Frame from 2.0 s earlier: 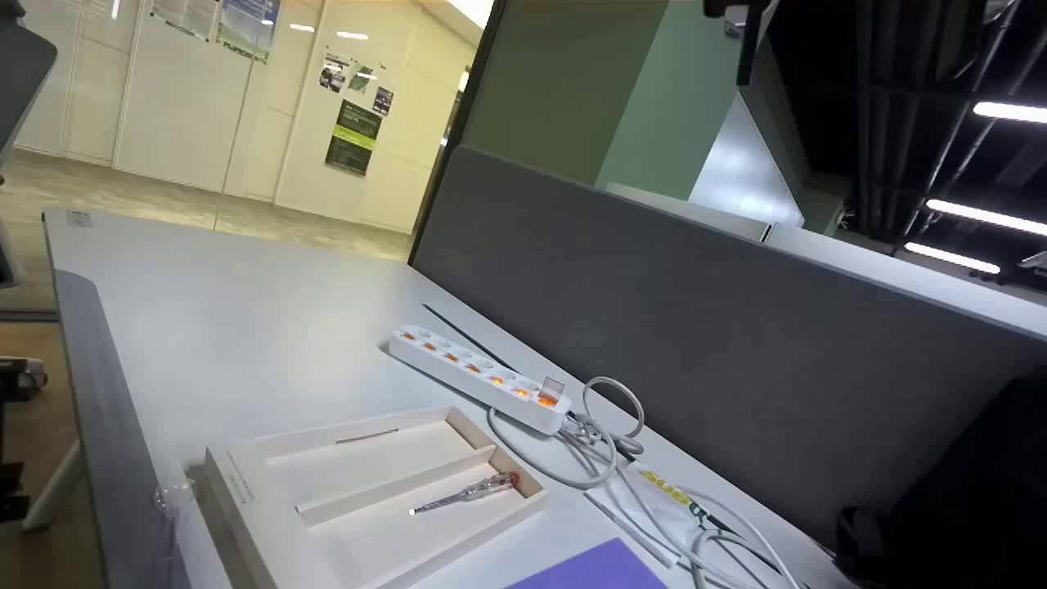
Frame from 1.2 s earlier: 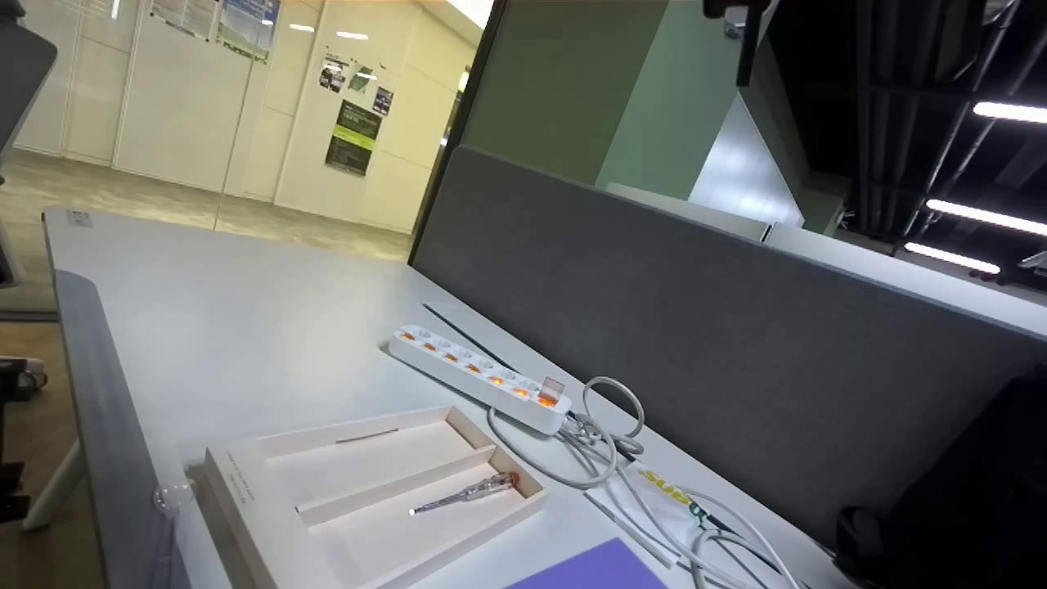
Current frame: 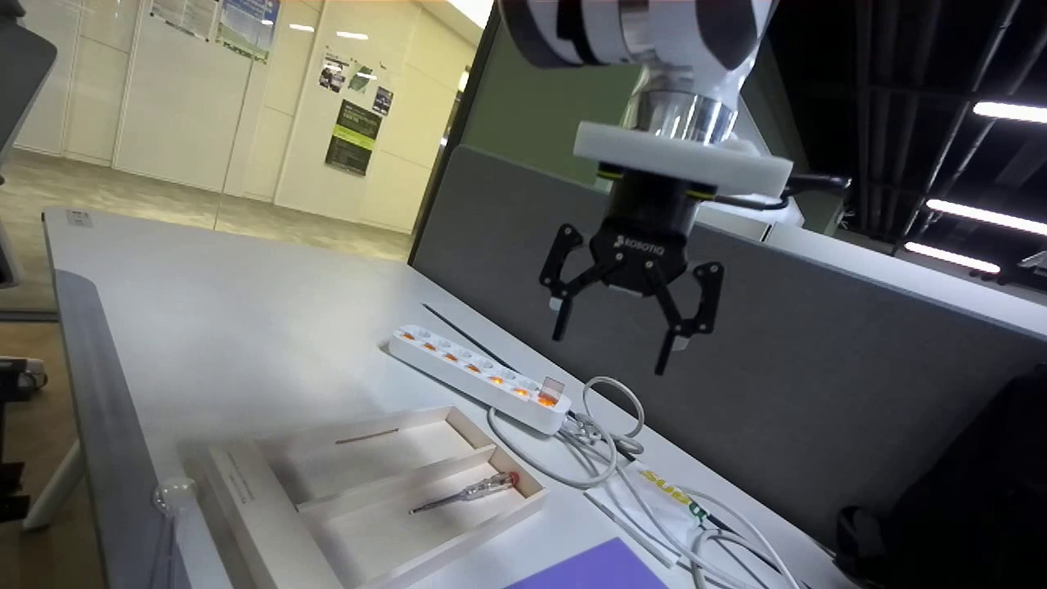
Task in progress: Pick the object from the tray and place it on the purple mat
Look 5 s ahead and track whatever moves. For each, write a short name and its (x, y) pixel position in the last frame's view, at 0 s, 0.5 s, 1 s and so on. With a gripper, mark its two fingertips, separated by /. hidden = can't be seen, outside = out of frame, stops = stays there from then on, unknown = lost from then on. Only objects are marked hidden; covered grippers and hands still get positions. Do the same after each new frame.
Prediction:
gripper: (654, 372)/(562, 342) (578, 447)/(494, 412) (570, 456)/(485, 421) (549, 454)/(466, 433) (551, 469)/(477, 460) (525, 491)/(451, 489) (508, 487)/(434, 485) (515, 499)/(438, 496) (510, 504)/(438, 501) (491, 510)/(458, 508) (470, 497)/(465, 496)

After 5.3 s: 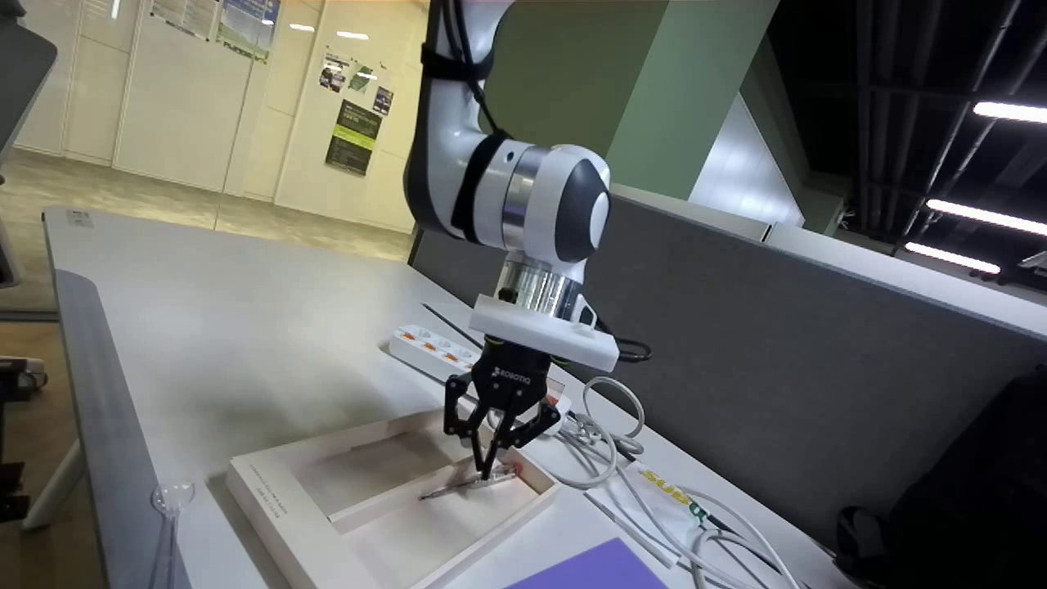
cream cardboard tray: (389, 501) (389, 501) (389, 501) (390, 501) (395, 500) (401, 500) (407, 499) stops
gripper: (481, 475)/(477, 474) (513, 477)/(474, 464) (551, 479)/(478, 454) (555, 486)/(485, 457) (547, 487)/(492, 462) (544, 484)/(497, 460) (560, 478)/(496, 446) (551, 485)/(511, 462) (553, 486)/(505, 459) (543, 482)/(498, 456) (530, 477)/(503, 460)

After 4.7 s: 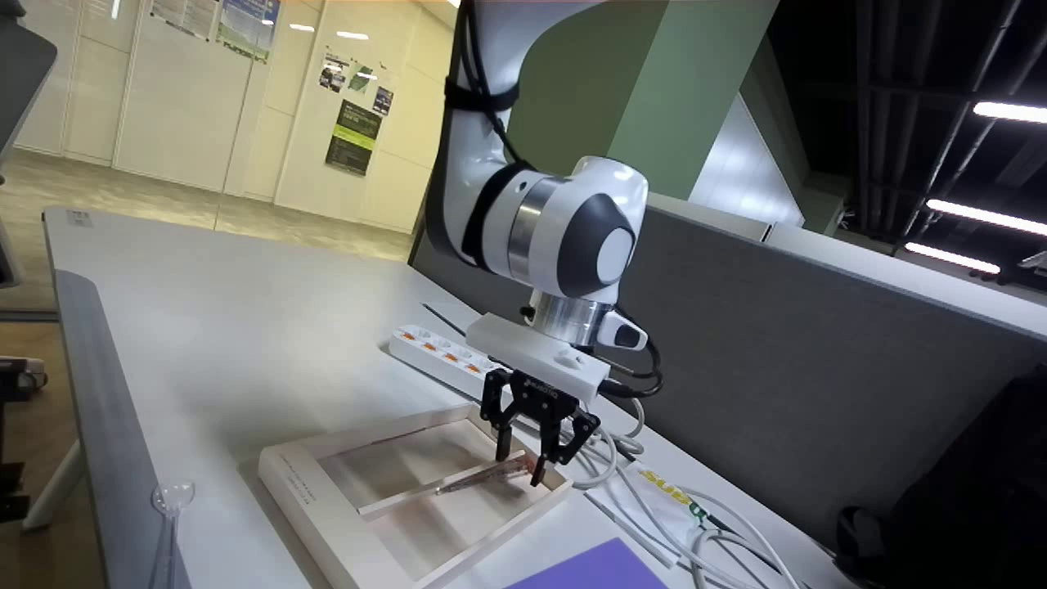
clear screwdriver with red cap: (487, 474) (494, 478) (492, 476) (492, 475) (479, 463) (468, 460) (470, 460) (472, 462) (480, 467) stops
gripper: (536, 481)/(502, 460) (537, 480)/(501, 456) (560, 490)/(502, 446) (553, 491)/(509, 456) (540, 474)/(526, 463) (512, 454)/(506, 450) (514, 462)/(478, 436) (522, 475)/(467, 434) (504, 477)/(476, 455) (515, 471)/(468, 438) (530, 465)/(472, 427)

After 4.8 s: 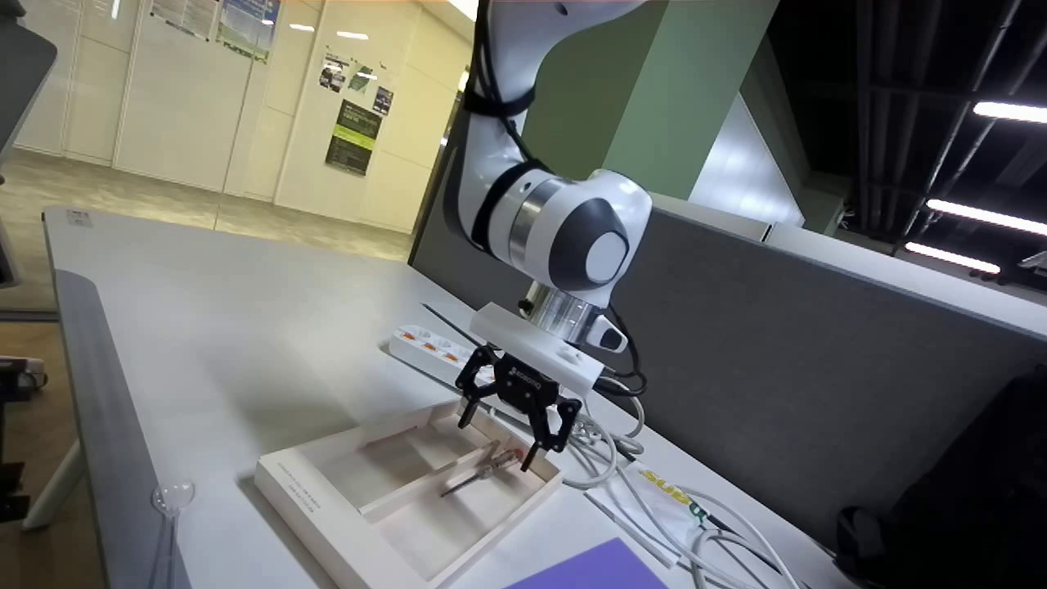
clear screwdriver with red cap: (484, 471) (484, 471) (484, 471) (484, 471) (488, 472) (486, 472) (481, 475) (482, 481) (494, 464) (514, 427) (560, 426)
gripper: (523, 466)/(466, 428) (543, 466)/(497, 436) (533, 461)/(517, 451) (535, 478)/(497, 452) (515, 474)/(506, 468) (520, 478)/(501, 465) (527, 493)/(478, 460) (518, 494)/(480, 469) (506, 480)/(494, 472) (510, 436)/(497, 429) (573, 411)/(558, 403)

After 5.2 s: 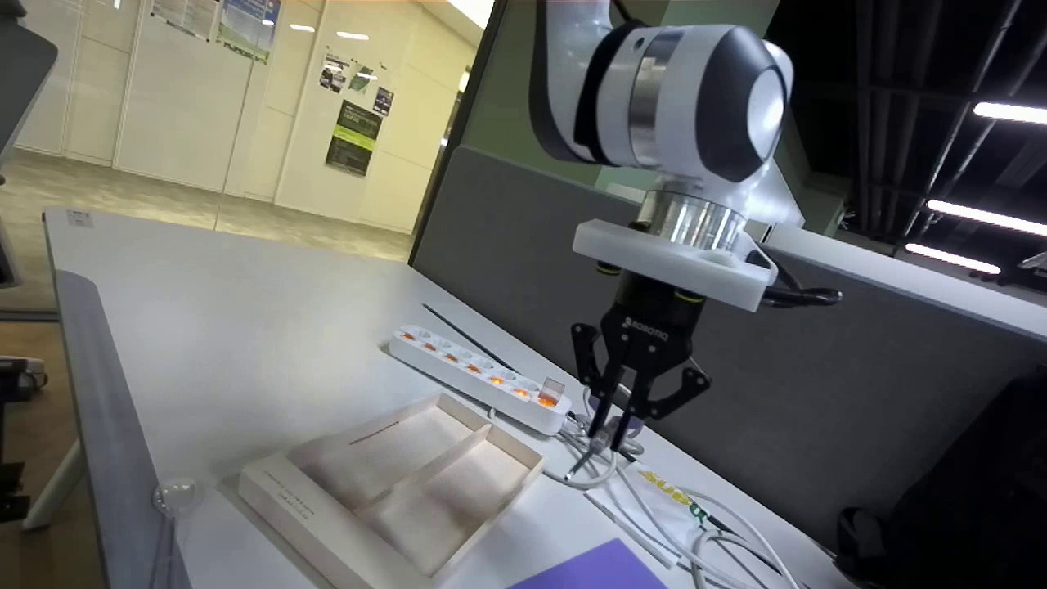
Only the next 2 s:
gripper: (614, 446)/(596, 437) (669, 587)/(647, 570) outside outside outside/(572, 575)

